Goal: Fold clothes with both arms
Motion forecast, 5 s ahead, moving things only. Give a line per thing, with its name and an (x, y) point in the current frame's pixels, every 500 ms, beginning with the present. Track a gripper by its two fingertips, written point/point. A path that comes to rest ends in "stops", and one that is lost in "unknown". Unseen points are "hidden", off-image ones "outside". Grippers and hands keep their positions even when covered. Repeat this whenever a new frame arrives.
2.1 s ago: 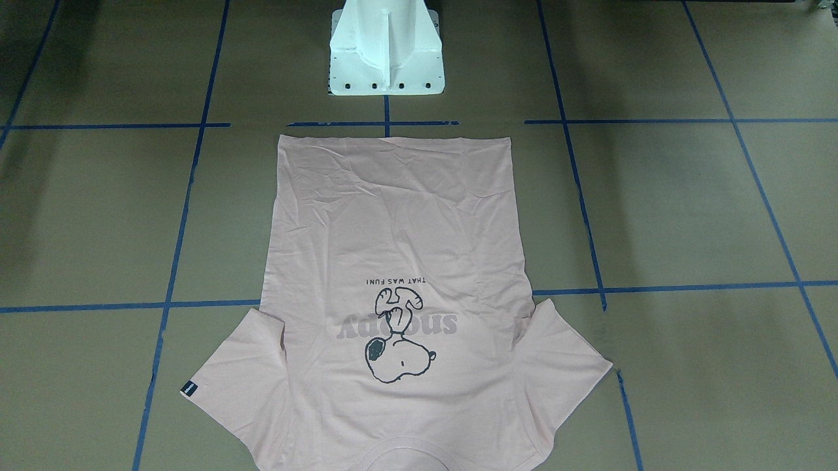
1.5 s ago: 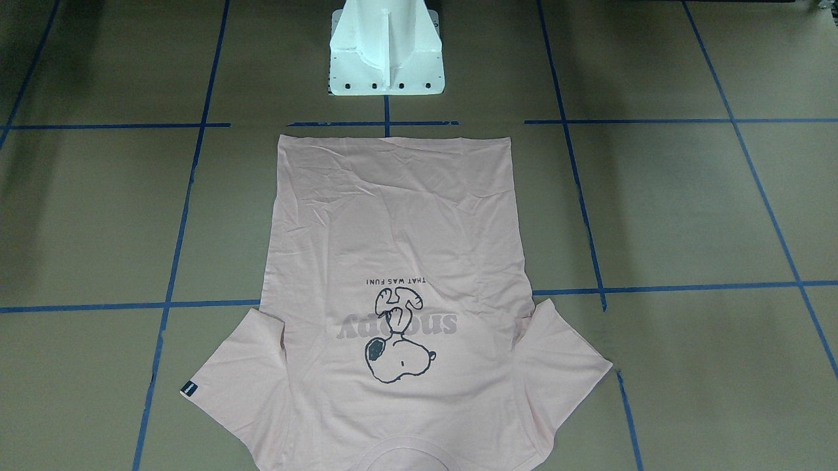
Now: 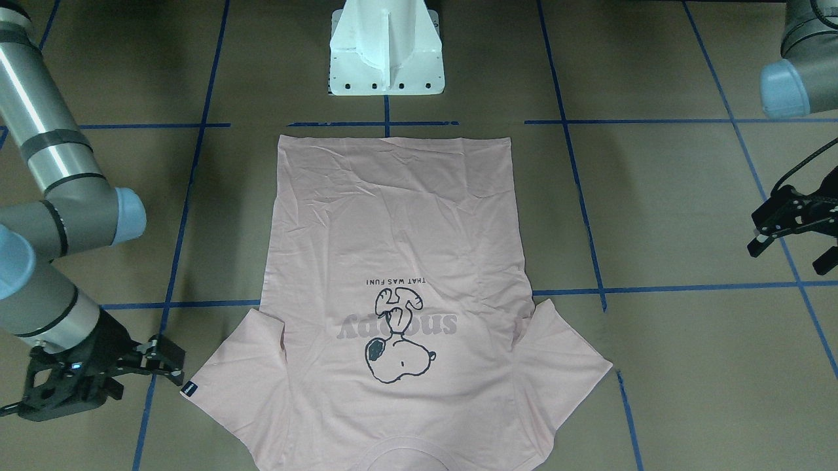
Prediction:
robot's left gripper: (815, 270)/(754, 253) (804, 273)/(743, 257) (803, 272)/(742, 256) (803, 271)/(742, 256) (804, 272)/(743, 256) (804, 271)/(744, 256) (805, 271)/(745, 256) (803, 271)/(743, 257) (777, 275)/(719, 263) (655, 291)/(603, 290) (631, 343)/(585, 349)
robot's right gripper: (177, 386)/(119, 400) (224, 384)/(171, 397) (221, 386)/(174, 398) (215, 389)/(177, 399) (203, 397)/(199, 398) (233, 391)/(232, 392) (313, 373)/(312, 374) (342, 381)/(339, 382) (371, 365)/(328, 380) (361, 313)/(305, 323) (304, 265)/(247, 268)

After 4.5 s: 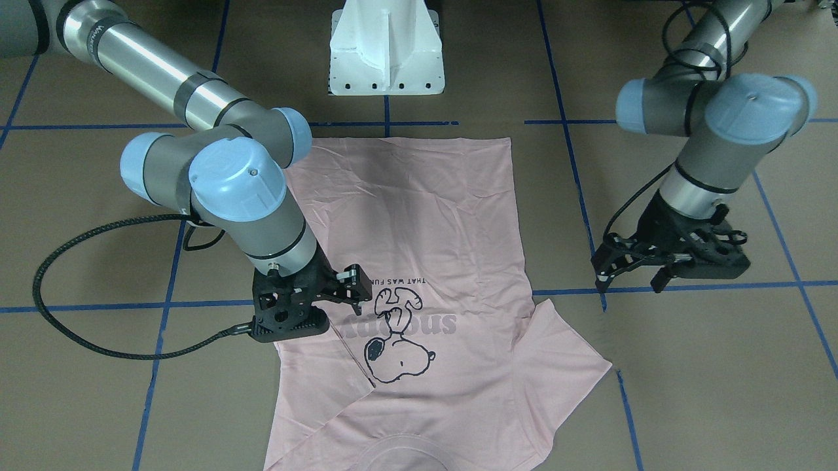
robot's left gripper: (658, 288)/(607, 287) (632, 341)/(585, 347) (628, 360)/(585, 366) (620, 364)/(582, 369) (601, 370)/(593, 371) (595, 372)/(595, 372) (558, 376)/(558, 376) (468, 372)/(467, 372) (444, 366)/(442, 366) (456, 335)/(421, 341) (496, 254)/(449, 256)
robot's right gripper: (364, 314)/(308, 325) (307, 268)/(249, 271) (286, 247)/(230, 248) (279, 237)/(223, 238) (278, 235)/(222, 236) (277, 235)/(222, 235) (275, 235)/(220, 236) (270, 237)/(216, 237) (268, 238)/(214, 238) (268, 230)/(215, 229) (295, 186)/(247, 185)

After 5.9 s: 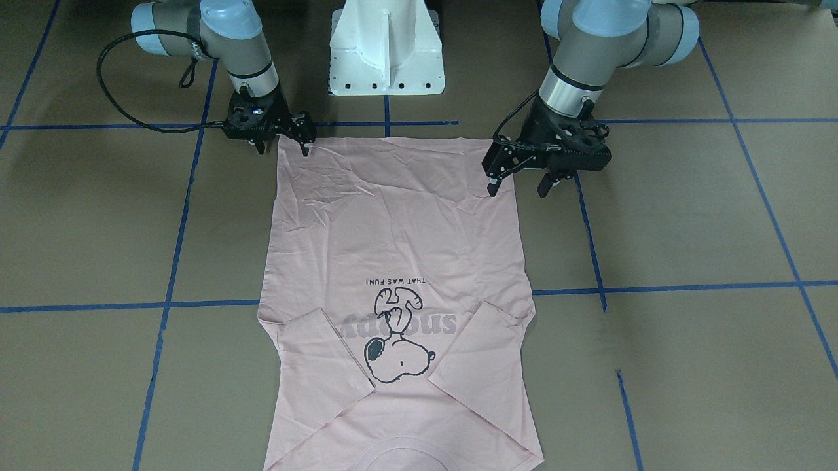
robot's left gripper: (538, 196)/(492, 194) (536, 195)/(490, 193) (534, 194)/(488, 192) (533, 194)/(487, 191) (531, 195)/(486, 192) (527, 188)/(484, 189) (506, 152)/(470, 162) (512, 142)/(479, 156) (519, 141)/(486, 155) (511, 144)/(491, 153) (499, 147)/(498, 148)
robot's right gripper: (307, 157)/(266, 155) (306, 151)/(266, 149) (307, 147)/(268, 146) (300, 149)/(278, 148) (292, 149)/(289, 149) (293, 143)/(292, 143) (288, 138)/(287, 138) stops

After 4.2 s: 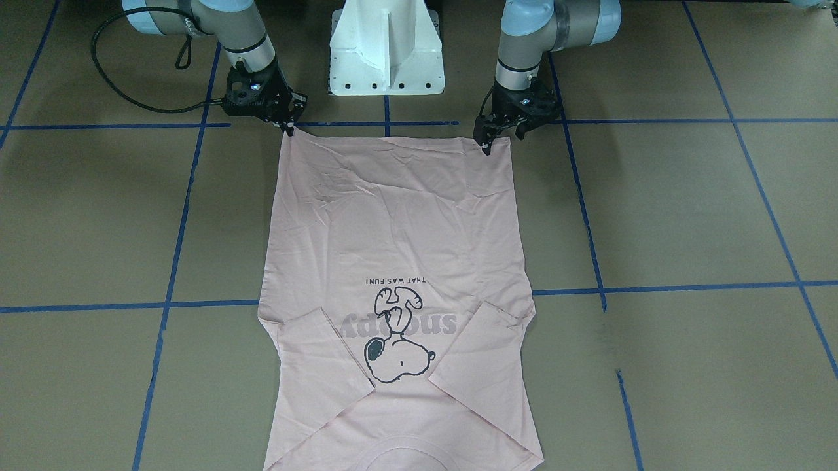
pink Snoopy T-shirt: (398, 310) (398, 309) (396, 304) (390, 293) (388, 273) (389, 248) (391, 229) (395, 253) (397, 267) (398, 272) (399, 276)
robot's left gripper: (518, 140)/(486, 154) (507, 146)/(493, 152) (498, 147)/(497, 147) (492, 128)/(491, 128) (478, 72)/(477, 73) (473, 30)/(472, 30) (489, 64)/(488, 64) (508, 131)/(507, 131) (528, 232)/(526, 232) (546, 273)/(545, 273) (555, 285)/(554, 285)
robot's right gripper: (291, 136)/(290, 136) (290, 137)/(289, 137) (288, 137)/(288, 137) (282, 124)/(281, 124) (274, 80)/(273, 80) (273, 63)/(272, 63) (277, 111)/(276, 111) (283, 188)/(282, 188) (290, 257)/(289, 257) (290, 316)/(289, 315) (278, 339)/(276, 339)

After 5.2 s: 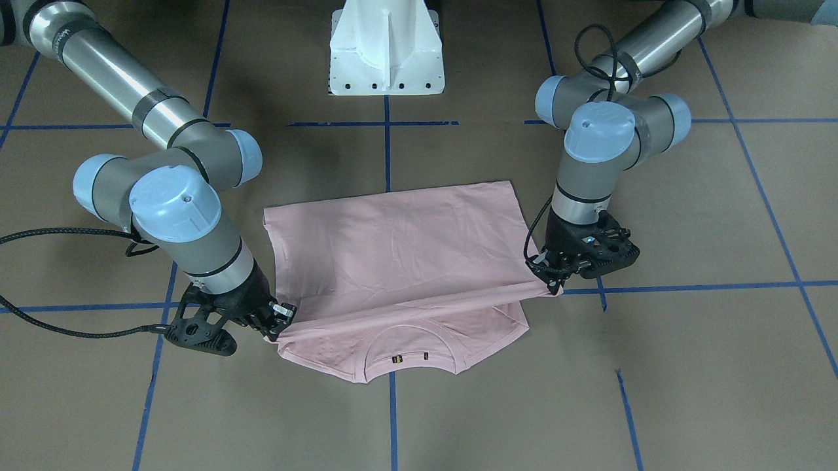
robot's left gripper: (554, 290)/(553, 290) (546, 299)/(545, 299) (547, 305)/(546, 305) (546, 309)/(545, 309) (544, 309)/(543, 309) (547, 306)/(535, 310) (561, 293)/(518, 307) (554, 281)/(509, 295) (549, 277)/(505, 291) stops
robot's right gripper: (277, 340)/(276, 339) (279, 338)/(278, 338) (270, 345)/(269, 344) (272, 346)/(271, 346) (279, 343)/(277, 343) (292, 343)/(263, 339) (303, 311)/(256, 306) (301, 252)/(257, 249) (303, 235)/(260, 229) (300, 227)/(258, 222) (292, 228)/(264, 225)

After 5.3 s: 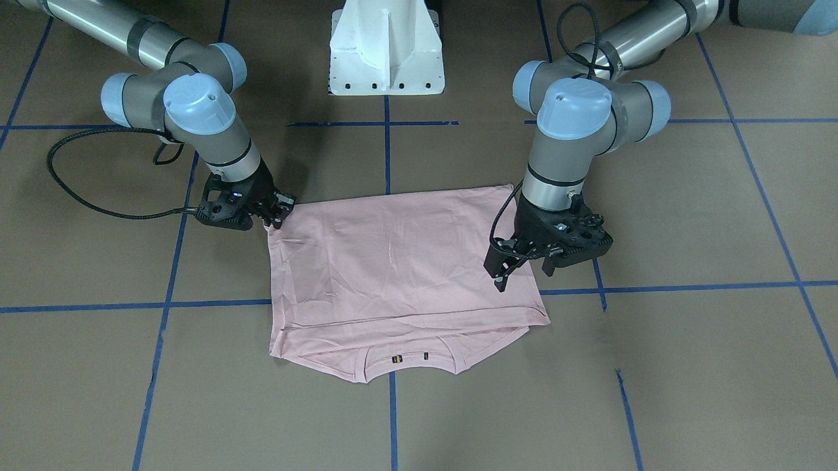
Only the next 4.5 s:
pink Snoopy T-shirt: (399, 277) (382, 258) (365, 239) (348, 210) (333, 182) stops
robot's left gripper: (544, 275)/(500, 288) (540, 273)/(496, 286) (537, 271)/(493, 283) (524, 262)/(481, 274) (505, 244)/(462, 255) (480, 168)/(442, 182) (465, 141)/(434, 159) (467, 148)/(439, 166) (465, 150)/(441, 165) (456, 157)/(449, 161)
robot's right gripper: (283, 228)/(274, 227) (267, 206)/(267, 206) (276, 147)/(276, 147) (271, 89)/(271, 89) (271, 77)/(252, 76) (288, 92)/(248, 88) (300, 100)/(259, 98) stops

